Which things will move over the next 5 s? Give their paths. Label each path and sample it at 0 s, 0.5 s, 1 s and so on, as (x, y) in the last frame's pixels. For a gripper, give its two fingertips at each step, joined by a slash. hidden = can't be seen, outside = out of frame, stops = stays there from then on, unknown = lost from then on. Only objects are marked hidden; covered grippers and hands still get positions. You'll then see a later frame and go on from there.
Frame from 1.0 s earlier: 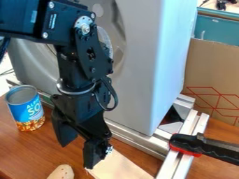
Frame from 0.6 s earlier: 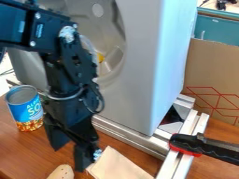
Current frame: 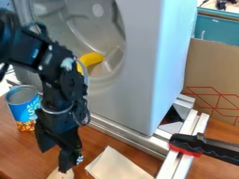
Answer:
tan toy potato: (60, 176) (60, 176) (60, 176) (58, 176) (58, 175) (56, 169) (62, 139) (82, 84) (84, 61) (78, 51) (78, 56)
black robot gripper: (44, 151)/(63, 172) (35, 159)/(54, 178) (37, 173)/(55, 178) (41, 178)/(60, 178) (43, 178)/(60, 178) (41, 175)/(55, 178) (48, 147)/(61, 154) (69, 90)/(84, 97) (69, 63)/(84, 69) (61, 53)/(77, 59) (62, 59)/(77, 65)

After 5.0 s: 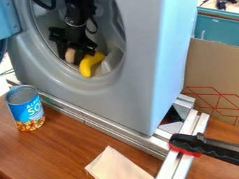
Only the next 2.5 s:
black robot gripper: (62, 59)/(77, 65) (57, 63)/(77, 69) (36, 71)/(59, 79) (15, 79)/(40, 88) (6, 91)/(33, 102) (14, 105)/(40, 117)

